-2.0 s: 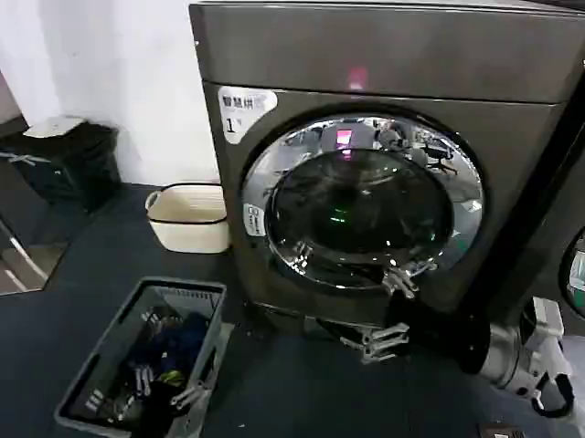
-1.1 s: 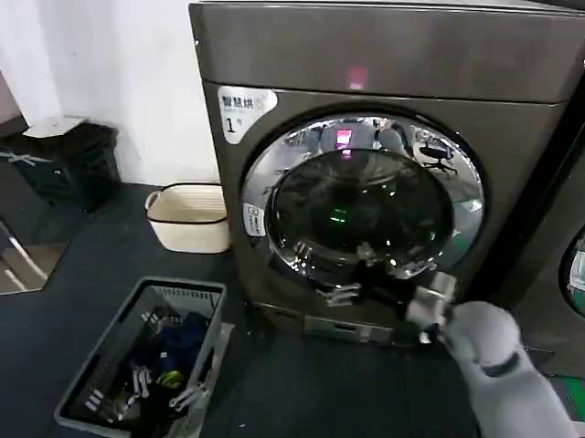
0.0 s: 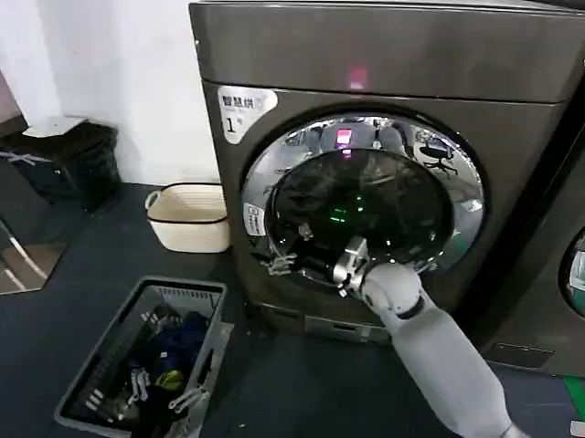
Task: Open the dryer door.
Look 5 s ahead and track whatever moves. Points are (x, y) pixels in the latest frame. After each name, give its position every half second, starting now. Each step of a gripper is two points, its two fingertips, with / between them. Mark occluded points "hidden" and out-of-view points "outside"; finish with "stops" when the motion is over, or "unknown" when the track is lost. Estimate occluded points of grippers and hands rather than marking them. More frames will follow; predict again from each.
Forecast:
round glass dryer door: (363, 201) (361, 206) (359, 220) (361, 231) (364, 241) (367, 250) (399, 272) (441, 299) (483, 321) (517, 316) (551, 310)
left gripper: (151, 351)/(210, 370) (149, 346)/(207, 362) (138, 323)/(190, 342) (164, 299)/(205, 324) (205, 277)/(233, 308) (246, 254)/(262, 293) (297, 268)/(312, 312) (351, 294)/(369, 345) (405, 316)/(426, 373) (452, 314)/(479, 370) (499, 311)/(533, 368)
right gripper: (279, 222)/(250, 255) (267, 227)/(238, 264) (266, 252)/(243, 301) (313, 263)/(293, 322) (375, 267)/(358, 332) (438, 271)/(422, 342) outside outside outside outside outside

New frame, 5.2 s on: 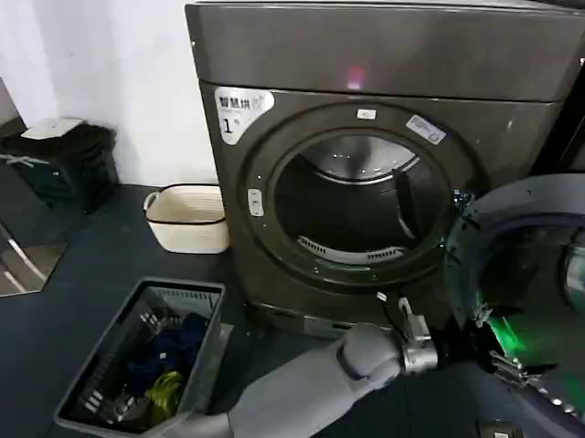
left gripper: (521, 310)/(558, 367) (511, 297)/(547, 351) (508, 288)/(546, 341) (432, 294)/(457, 349) (356, 300)/(369, 357) (286, 307)/(288, 364) (226, 314)/(217, 369) (172, 320)/(156, 372) (146, 321)/(131, 372) (121, 323)/(106, 371) (117, 323)/(100, 372)

